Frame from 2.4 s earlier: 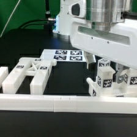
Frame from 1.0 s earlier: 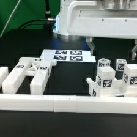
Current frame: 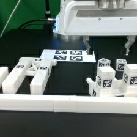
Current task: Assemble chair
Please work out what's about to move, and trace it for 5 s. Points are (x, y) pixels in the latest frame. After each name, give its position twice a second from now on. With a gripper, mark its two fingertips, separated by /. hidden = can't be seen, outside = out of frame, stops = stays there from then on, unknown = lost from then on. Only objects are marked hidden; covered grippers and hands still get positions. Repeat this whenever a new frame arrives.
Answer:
gripper: (93, 54)/(121, 54) (91, 55)/(118, 55) (85, 57)/(108, 54) (83, 62)/(103, 57) (82, 79)/(104, 74) (76, 80)/(99, 76) (74, 85)/(98, 81) (78, 87)/(103, 83) (79, 86)/(104, 83) (75, 82)/(102, 80) (85, 76)/(113, 74)

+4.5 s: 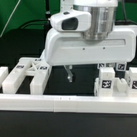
white chair seat with legs: (118, 85) (118, 85) (118, 85) (117, 85) (116, 85) (115, 84) (110, 79) (105, 72) (100, 70) (95, 69) (95, 70)
gripper: (75, 82)/(102, 80) (85, 76)/(113, 74) (88, 79)/(114, 78) (88, 85)/(113, 85) (89, 88)/(109, 88) (94, 88)/(104, 88) (91, 75)/(101, 75) (86, 63)/(96, 62) (82, 56)/(91, 56) (77, 55)/(86, 55) (73, 59)/(90, 60)

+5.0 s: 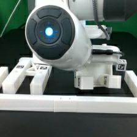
white chair back frame: (30, 73) (30, 73) (30, 73) (30, 73) (30, 73) (30, 73) (30, 73) (30, 73) (30, 73) (27, 73) (29, 67)
gripper: (73, 59)/(90, 60) (70, 57)/(94, 58) (65, 60)/(89, 60) (64, 63)/(88, 64) (64, 67)/(89, 67) (46, 69)/(73, 68) (32, 74)/(58, 73) (28, 77)/(53, 76) (25, 85)/(49, 85) (31, 86)/(42, 85) (34, 83)/(45, 83)

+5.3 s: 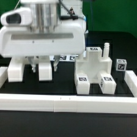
white chair seat with legs: (94, 70) (94, 70) (94, 70) (94, 70) (94, 70) (94, 70) (94, 70) (94, 70) (94, 69) (91, 70) (87, 72)
white chair back frame: (32, 60) (41, 45) (46, 38) (63, 33) (87, 29) (94, 30) (94, 33) (95, 35) (95, 39) (92, 44) (87, 50)
gripper: (40, 69)/(51, 69) (52, 51)/(63, 50) (50, 51)/(62, 50) (76, 35)/(88, 35) (94, 38)/(107, 38) (105, 38)/(117, 38) (104, 41)/(116, 40) (106, 44)/(117, 43) (106, 48)/(117, 47) (103, 50)/(114, 50) (97, 60)/(108, 59)

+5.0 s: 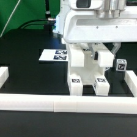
white chair back frame: (87, 50) (87, 51) (86, 53) stops
gripper: (97, 60)/(108, 59) (96, 64)/(107, 63) (89, 64)/(113, 63) (89, 51)/(115, 50) (106, 31)/(133, 31) (118, 32)/outside (130, 39)/outside (130, 48)/outside (123, 54)/outside (121, 56)/outside (115, 58)/(136, 59)

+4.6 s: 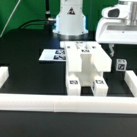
white tagged cube nut: (121, 65) (121, 65) (121, 65) (121, 65) (121, 65) (121, 65) (122, 65) (123, 64) (123, 59) (117, 47) (111, 35)
gripper: (118, 57)/outside (115, 58)/(136, 59) (117, 61)/outside (118, 62)/outside (117, 65)/outside (116, 66)/(136, 67) (115, 66)/(135, 67) (118, 67)/(129, 67) (121, 62)/(130, 63) (120, 38)/(129, 38) (107, 37)/(117, 37)

